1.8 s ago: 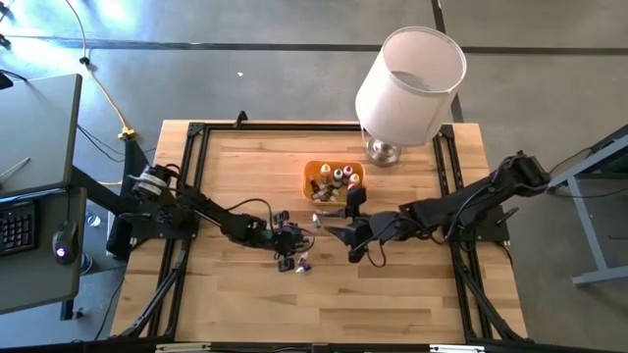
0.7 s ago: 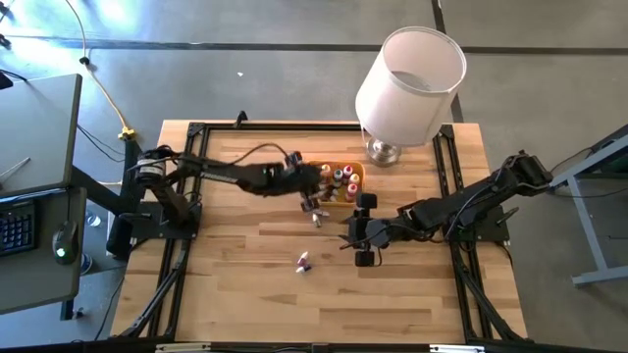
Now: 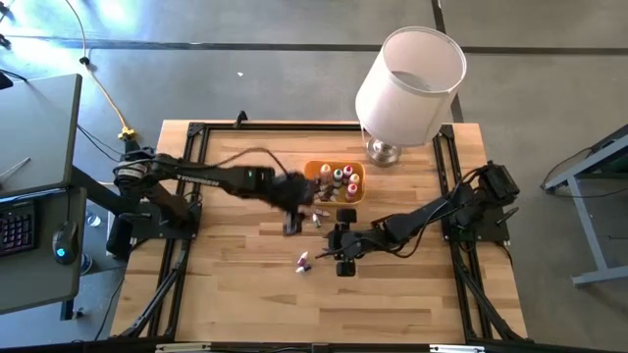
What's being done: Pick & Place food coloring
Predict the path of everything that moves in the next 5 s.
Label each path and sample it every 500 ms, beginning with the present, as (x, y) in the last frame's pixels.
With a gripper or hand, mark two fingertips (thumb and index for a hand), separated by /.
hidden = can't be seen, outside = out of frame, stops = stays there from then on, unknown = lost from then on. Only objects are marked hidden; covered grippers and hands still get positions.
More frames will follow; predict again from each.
magenta food coloring bottle: (302, 259) (302, 259) (302, 259) (302, 259) hidden hidden hidden (323, 177) (321, 177) (319, 179) (316, 180)
robot's left gripper: (310, 206)/(310, 216) (302, 254)/(305, 264) (304, 251)/(308, 260) (300, 251)/(305, 259) (299, 251)/(304, 260) (304, 248)/(306, 250) (320, 188)/(322, 192) (315, 173)/(320, 181) (315, 166)/(319, 175) (313, 149)/(317, 159) (285, 148)/(289, 159)
robot's right gripper: (324, 249)/(324, 239) (324, 257)/(324, 247) (328, 272)/(325, 262) (323, 281)/(319, 274) (320, 277)/(318, 273) (319, 275)/(318, 272) (319, 272)/(317, 268) (315, 255)/(315, 251) (308, 273)/(306, 263) (308, 272)/(306, 262) (307, 267)/(306, 262)

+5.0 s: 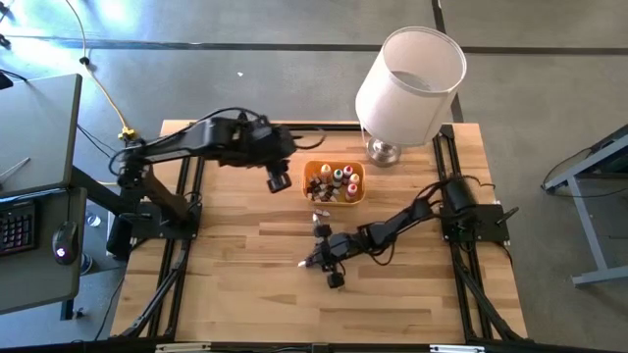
violet food coloring bottle: (306, 263) (313, 236) (319, 210) (323, 194) stops
green food coloring bottle: (316, 221) (316, 221) (316, 221) (316, 220) (316, 219) (317, 214) (318, 202) (320, 190) (323, 188) (325, 188) (328, 186)
robot's left gripper: (285, 148)/(289, 159) (263, 160)/(267, 172) (246, 172)/(250, 185) (245, 195)/(251, 205) (248, 197)/(254, 207) (248, 197)/(254, 207) (248, 196)/(254, 207) (247, 196)/(253, 206) (250, 205)/(256, 216) (254, 208)/(260, 217) (303, 220)/(305, 230)
robot's right gripper: (307, 267)/(306, 262) (323, 185)/(325, 180) (322, 193)/(325, 184) (317, 223)/(320, 215) (316, 224)/(320, 217) (318, 224)/(322, 217) (318, 225)/(319, 221) (315, 208)/(316, 205) (333, 192)/(335, 186) (333, 197)/(336, 188) (339, 193)/(342, 185)

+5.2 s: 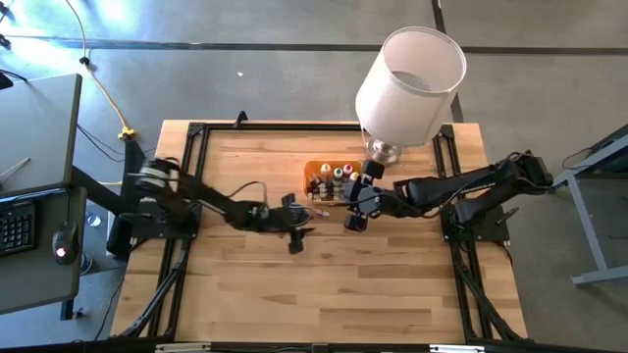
magenta food coloring bottle: (316, 180) (317, 179) (320, 175) (323, 173) (325, 172) (326, 172) hidden (326, 172) stops
pale pink food coloring bottle: (322, 213) (322, 213) hidden hidden (331, 200) (334, 197) (336, 177) stops
robot's left gripper: (313, 219)/(314, 228) (327, 213)/(329, 223) (324, 202)/(325, 212) (325, 203)/(326, 212) (325, 207)/(325, 211) (331, 199)/(331, 202) (323, 170)/(325, 176) (297, 159)/(299, 167) (247, 176)/(249, 181) (244, 196)/(245, 201) (246, 201)/(245, 206)
robot's right gripper: (340, 193)/(343, 185) (340, 193)/(343, 185) (341, 193)/(343, 185) (341, 193)/(343, 185) (341, 193)/(343, 185) (341, 193)/(343, 185) (341, 192)/(344, 183) (377, 179)/(381, 172) (392, 206)/(394, 197) (401, 223)/(399, 214) (403, 228)/(401, 219)

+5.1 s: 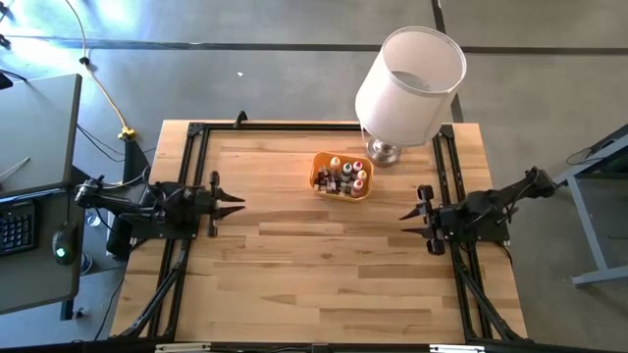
gloved human hand: outside outside outside outside outside outside outside outside outside (24, 262)/(35, 244) (42, 248)/(51, 233)

